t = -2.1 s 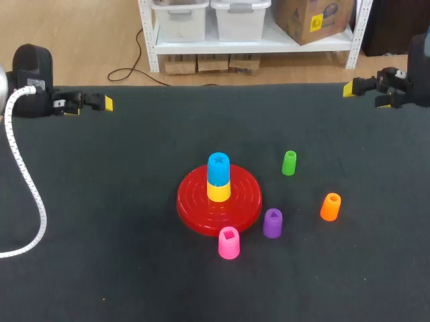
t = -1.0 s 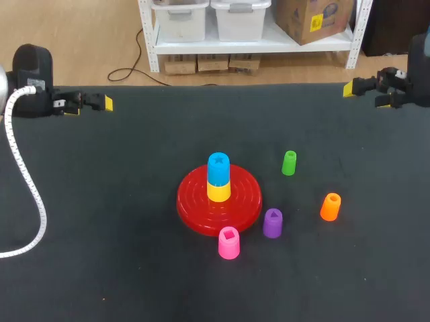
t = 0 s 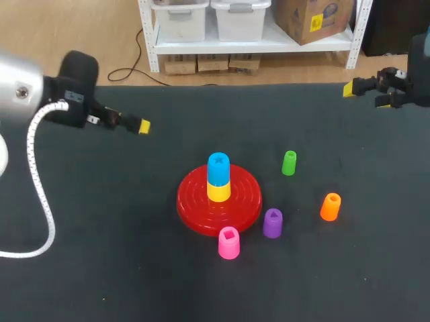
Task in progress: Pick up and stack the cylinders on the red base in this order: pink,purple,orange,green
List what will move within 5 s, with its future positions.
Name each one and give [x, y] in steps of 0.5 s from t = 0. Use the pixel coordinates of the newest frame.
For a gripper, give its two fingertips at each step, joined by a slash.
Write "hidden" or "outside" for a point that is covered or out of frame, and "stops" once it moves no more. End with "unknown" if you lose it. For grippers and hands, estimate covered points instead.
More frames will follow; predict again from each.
robot's left gripper: [118, 118]/[145, 128] [119, 124]/[133, 150] [99, 132]/[108, 161] [97, 136]/[110, 164] stops
robot's right gripper: [346, 93]/[375, 103] [346, 93]/[375, 103] [346, 93]/[375, 103] [346, 93]/[375, 103] [346, 93]/[375, 103] [346, 93]/[375, 103] [346, 93]/[375, 103] [298, 136]/[330, 134] [252, 181]/[286, 165] [225, 222]/[262, 200] [214, 239]/[250, 214]

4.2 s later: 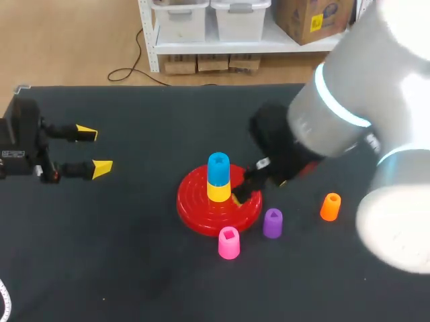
pink cylinder: [229, 243] [229, 243] [229, 243] [229, 243] [229, 243] [229, 243] [228, 231] [217, 179] [214, 159] [216, 149] [219, 151]
robot's right gripper: [240, 200]/[275, 182] [218, 233]/[254, 209] [215, 242]/[251, 216] [214, 248]/[244, 226] [216, 243]/[239, 227] [222, 239]/[238, 228] [220, 234]/[236, 224] [210, 177]/[226, 169] [202, 140]/[219, 133] [208, 142]/[225, 136] [212, 143]/[229, 137]

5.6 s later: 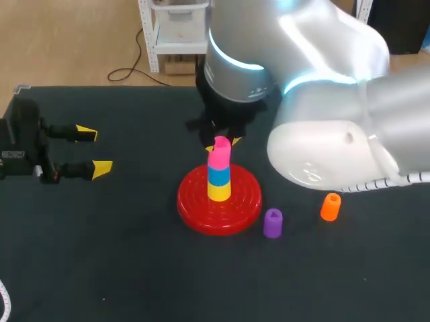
robot's right gripper: [212, 147]/[230, 142] [211, 146]/[228, 141] [211, 151]/[229, 145] [202, 147]/[232, 138] [202, 144]/[246, 131] [237, 172]/[282, 158] [249, 199]/[294, 185] [257, 206]/[301, 195] [256, 213]/[298, 202] [253, 213]/[294, 204] [260, 214]/[283, 209]

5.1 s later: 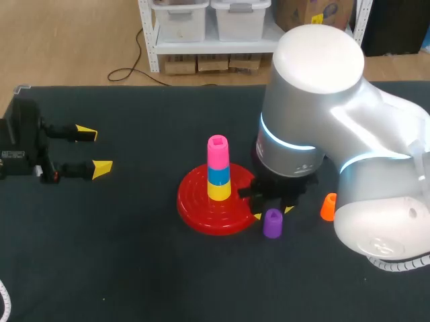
purple cylinder: [273, 223] [273, 223] [273, 219] [265, 192] [252, 141] [241, 125] [231, 128] [221, 132] [217, 133] stops
robot's right gripper: [261, 214]/[283, 209] [264, 217]/[284, 212] [270, 218]/[285, 215] [260, 187]/[275, 184] [250, 128]/[266, 126] [233, 120]/[249, 116] [219, 125]/[234, 120] [213, 127]/[228, 121] [209, 130]/[223, 123] [212, 136]/[226, 129] [202, 123]/[240, 108]

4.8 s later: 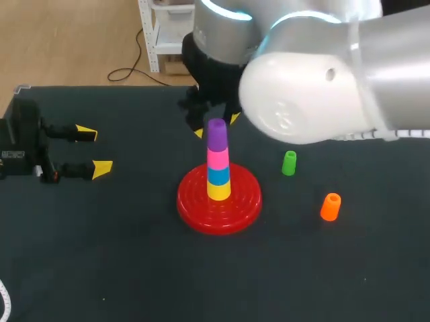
robot's right gripper: [202, 133]/[226, 122] [233, 113]/[280, 102] [301, 159]/[351, 154] [319, 190]/[369, 189] [323, 209]/[371, 210] [322, 206]/[368, 209] [326, 210]/[373, 211] [323, 202]/[367, 203] [319, 201]/[357, 202] [325, 195]/[345, 195] [326, 198]/[344, 198]

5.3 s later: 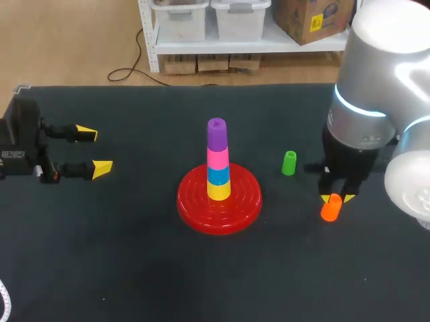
orange cylinder: [331, 207] [328, 190] [317, 147] [292, 109] [264, 108] [237, 107] [218, 109] [216, 115] stops
robot's right gripper: [329, 199]/[342, 199] [328, 185]/[341, 184] [318, 137]/[332, 137] [287, 94]/[301, 93] [243, 89]/[258, 88] [225, 93]/[240, 91] [213, 99]/[228, 96] [210, 104]/[225, 101] [207, 108]/[221, 105] [212, 81]/[255, 77] [284, 93]/[335, 96]

